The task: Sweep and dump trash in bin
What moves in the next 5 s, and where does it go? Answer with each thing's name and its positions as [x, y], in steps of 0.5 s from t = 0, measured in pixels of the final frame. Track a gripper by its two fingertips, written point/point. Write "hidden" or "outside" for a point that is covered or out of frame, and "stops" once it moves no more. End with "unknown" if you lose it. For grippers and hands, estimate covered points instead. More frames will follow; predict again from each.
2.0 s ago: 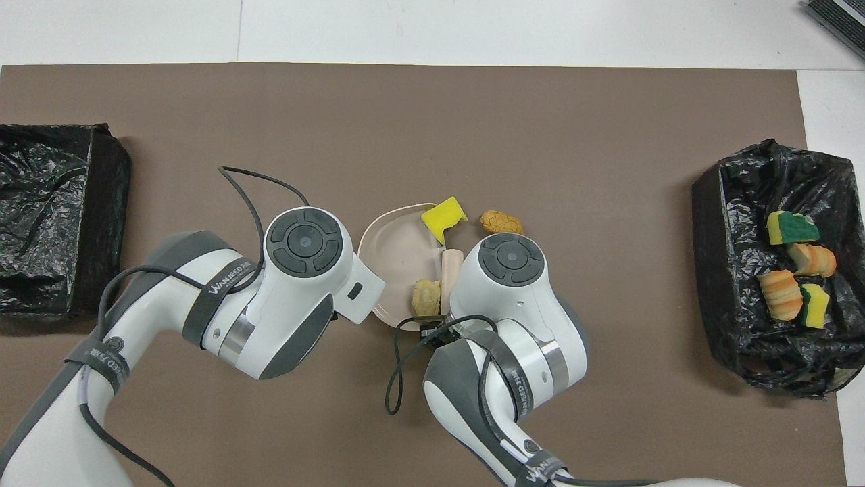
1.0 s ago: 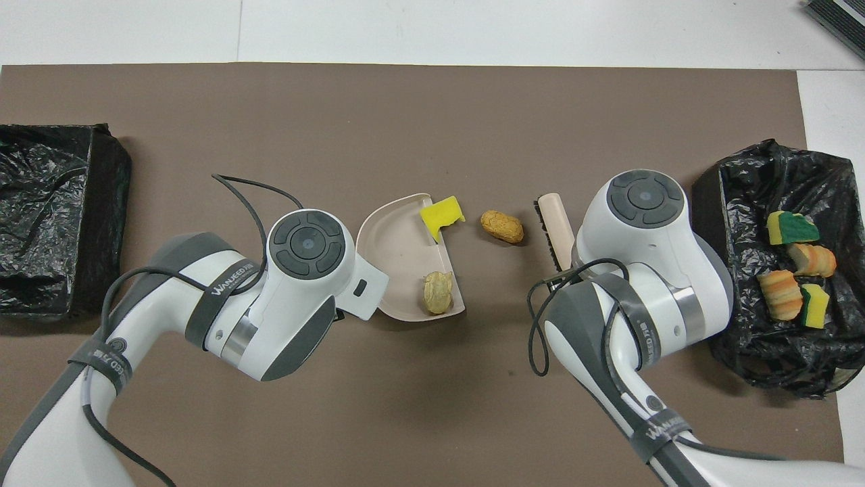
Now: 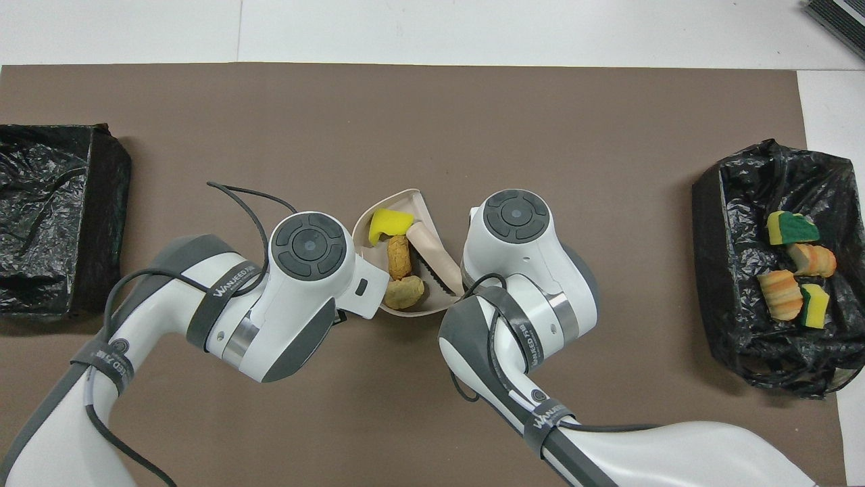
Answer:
beige dustpan: [387, 261] [386, 262] [375, 261] [322, 245] [200, 233] [72, 223] hidden hidden hidden [4, 225] [103, 248]
beige hand brush: [462, 281] [477, 272] [528, 252] [586, 250] [622, 266] [641, 282] [645, 296] [644, 307] [624, 304] [512, 345] [443, 396]
yellow sponge: [389, 225] [392, 228] [391, 228] [343, 210] [219, 199] [83, 191] [31, 191] [31, 196] [53, 183] hidden [47, 184]
brown oval bread roll: [399, 256] [397, 263] [388, 263] [338, 247] [216, 236] [78, 229] [28, 229] [33, 231] [61, 215] hidden [62, 215]
small striped croissant: [404, 292] [411, 298] [398, 300] [347, 286] [224, 275] [87, 271] [22, 267] [5, 263] [47, 279] hidden hidden
robot's left gripper: [327, 294]/[321, 278] [327, 295]/[320, 278] [319, 291]/[315, 274] [253, 272]/[249, 254] [120, 263]/[115, 244] outside outside outside outside outside [6, 271]/[4, 250]
robot's right gripper: [481, 298]/[471, 307] [502, 286]/[492, 295] [551, 268]/[540, 276] [608, 267]/[596, 273] [633, 285]/[619, 288] [655, 302]/[640, 304] [658, 322]/[643, 324] [658, 324]/[643, 327] [636, 323]/[621, 325] [519, 368]/[503, 370] [453, 428]/[438, 430]

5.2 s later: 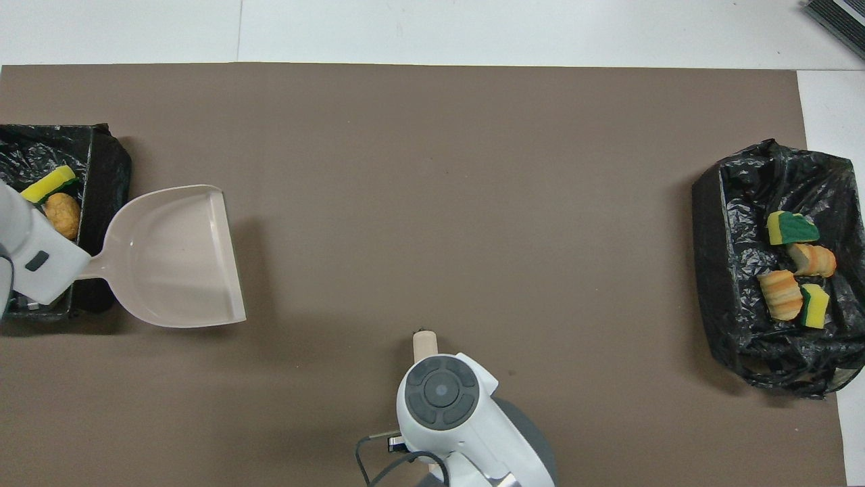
beige dustpan: [150, 258] [265, 247] [348, 230] [409, 232] [438, 238] stops
beige hand brush: [427, 413] [427, 427] [430, 438] stops
robot's left gripper: [58, 283]/[56, 263] [191, 277]/[185, 259] [317, 290]/[301, 282] [412, 293]/[395, 291] [447, 298]/[430, 297] [448, 278]/[408, 279] [365, 268]/[311, 274] [243, 287]/[184, 286] [144, 310]/[73, 300] [85, 275]/[3, 260] [81, 247]/outside
robot's right gripper: [442, 445]/[427, 447] [434, 457]/[420, 458] [449, 453]/[407, 455] [525, 375]/[469, 376] [618, 305]/[567, 315] [715, 241]/[664, 256] [794, 213]/[730, 230] [848, 219]/[775, 235] [861, 228]/[785, 234] outside/[795, 236] outside/[793, 236]

